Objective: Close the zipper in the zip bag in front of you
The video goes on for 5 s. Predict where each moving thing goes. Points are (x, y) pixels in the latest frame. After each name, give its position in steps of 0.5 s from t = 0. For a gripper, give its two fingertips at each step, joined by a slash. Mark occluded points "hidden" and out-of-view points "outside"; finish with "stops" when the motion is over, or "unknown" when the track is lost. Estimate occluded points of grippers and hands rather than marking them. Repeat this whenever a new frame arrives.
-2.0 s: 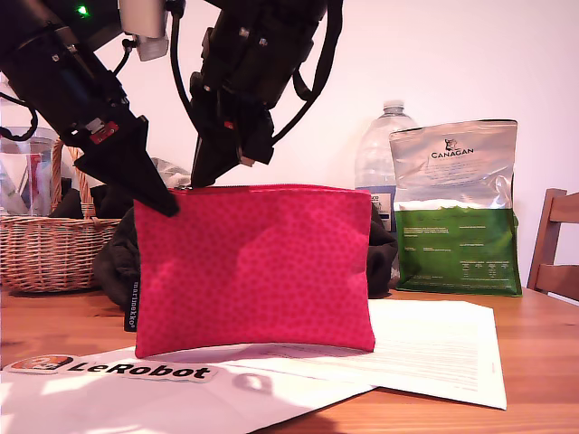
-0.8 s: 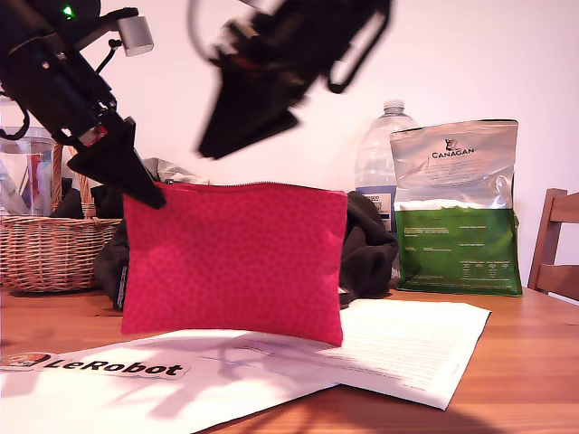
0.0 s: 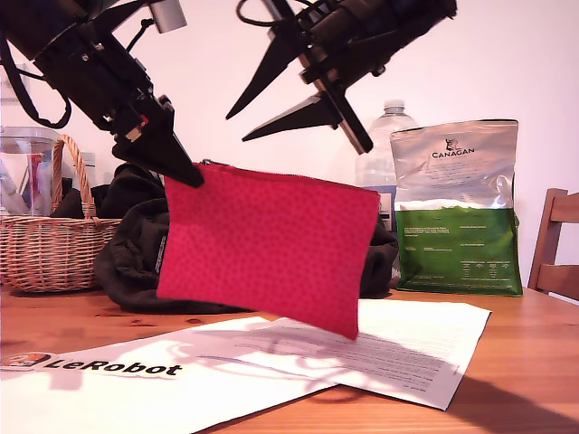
pink zipper pouch: (269, 246) (267, 231) (270, 209) (276, 208) (275, 210) stops
silver zipper pull: (214, 163) (215, 148) (216, 128) (223, 124) (221, 122) (220, 122) (218, 125) (215, 126) (211, 126) stops
robot's left gripper: (201, 183)/(202, 185) (202, 174)/(203, 176) (204, 146)/(206, 148) (209, 144)/(210, 146) stops
robot's right gripper: (224, 122)/(237, 139) (234, 120)/(246, 138) (231, 132)/(244, 150) (219, 114)/(231, 133) (219, 118)/(223, 124) (215, 117)/(219, 123) (215, 123)/(218, 128) (211, 126)/(215, 131) (208, 126)/(211, 131) (203, 124)/(206, 129) (205, 129)/(206, 130)

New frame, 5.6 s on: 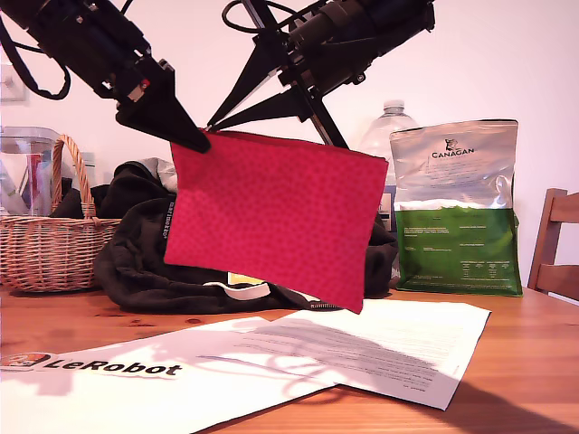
pink zipper pouch: (274, 214) (268, 217) (264, 217) (262, 219) (248, 218) (237, 218) (240, 216) (241, 216) (245, 217) (236, 224) (240, 222)
robot's left gripper: (207, 146)/(208, 147) (199, 148)/(200, 149) (196, 148)/(197, 149) (195, 148)/(196, 149) (185, 148)/(186, 150) (179, 149)/(180, 150) (183, 148)/(184, 149) stops
robot's right gripper: (205, 127)/(206, 128) (211, 129)/(212, 130) (224, 132)/(225, 133) (231, 136)/(231, 137) (241, 143)/(242, 144) (244, 139)/(244, 140) (224, 109)/(235, 129) (215, 117)/(226, 136) (213, 116)/(224, 135) (208, 130)/(219, 149) (203, 125)/(214, 145)

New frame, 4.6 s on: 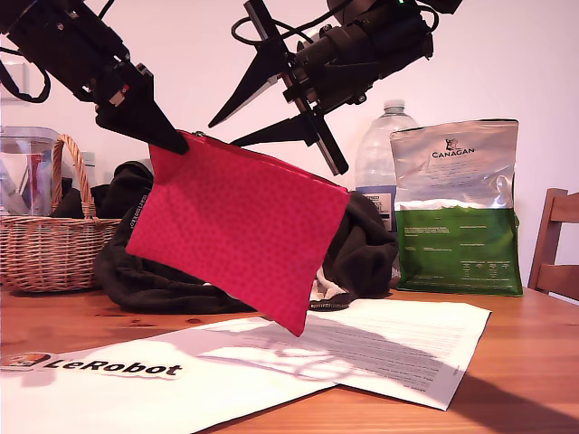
pink zipper pouch: (235, 224) (241, 222) (246, 222) (246, 222) (248, 224) (249, 226) (248, 225) (244, 227) (236, 227) (235, 229) (233, 231)
silver zipper pull: (207, 137) (210, 134) (212, 131) (211, 131) (209, 133) (210, 134) (211, 133) (213, 136) (216, 141) (220, 147) (228, 153)
robot's right gripper: (207, 129)/(219, 148) (202, 125)/(213, 144) (202, 125)/(211, 142) (204, 132)/(205, 134) (203, 133)/(204, 135) (207, 137)/(208, 138) (208, 136)/(209, 138) (214, 141)/(215, 142) (219, 145)/(220, 146) (225, 152)/(225, 154) (235, 158)/(235, 159)

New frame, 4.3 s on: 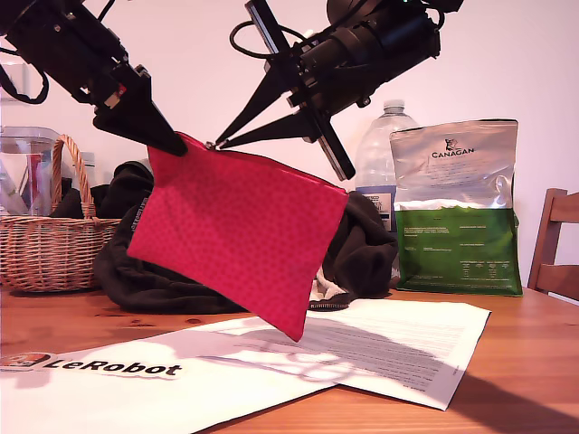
pink zipper pouch: (235, 229) (233, 230) (231, 232) (227, 232) (224, 232) (217, 232) (215, 232) (214, 232) (214, 232) (214, 231) (211, 225)
silver zipper pull: (217, 145) (226, 151) (234, 157) (243, 163) (251, 168) (262, 176) (270, 181) (280, 187) (297, 193) (313, 198) (308, 189)
robot's left gripper: (178, 150)/(179, 151) (177, 151)/(178, 152) (176, 151)/(177, 152) (173, 152)/(174, 153) (171, 152)/(172, 153) (168, 152)/(169, 153) (161, 152)/(162, 153) stops
robot's right gripper: (221, 149)/(222, 150) (232, 156)/(233, 157) (241, 162)/(242, 163) (253, 169)/(254, 170) (261, 175)/(262, 176) (265, 178)/(266, 179) (281, 186)/(282, 188) (291, 194)/(292, 195) (311, 201)/(312, 202) (326, 206)/(327, 207) (319, 195)/(320, 196)

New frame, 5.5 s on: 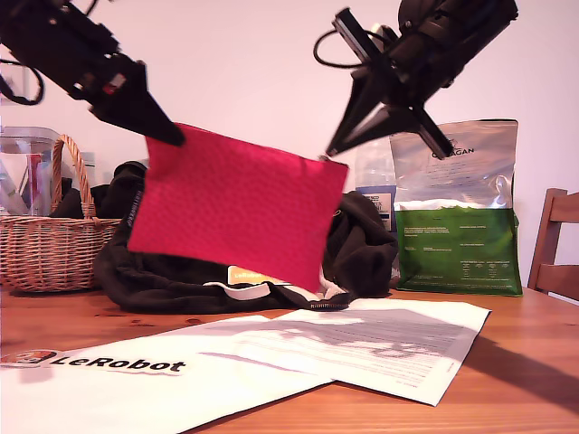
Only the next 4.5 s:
pink zipper pouch: (236, 206) (264, 235) (292, 263) (284, 269) (277, 291) (270, 338) (269, 351) stops
silver zipper pull: (327, 156) (349, 174) (370, 193) (367, 204) (366, 244) (357, 359) (353, 392) stops
printed paper sheet: (365, 343) (391, 343) (418, 343) (408, 343) stops
robot's left gripper: (179, 139)/(180, 140) (212, 191)/(214, 192) (225, 217)/(227, 218) (214, 232)/(221, 233) (200, 189)/(208, 187) (193, 197)/(193, 197) (198, 184)/(198, 184) (183, 139)/(183, 139) (151, 144)/(152, 144) (72, 114)/(72, 114)
robot's right gripper: (319, 151)/(320, 152) (360, 185)/(360, 185) (368, 194)/(369, 194) (368, 204)/(368, 205) (373, 209)/(374, 209) (367, 212)/(386, 219) (324, 196)/(325, 197) (335, 153)/(335, 153) (414, 121)/(414, 121) (491, 85)/(492, 85)

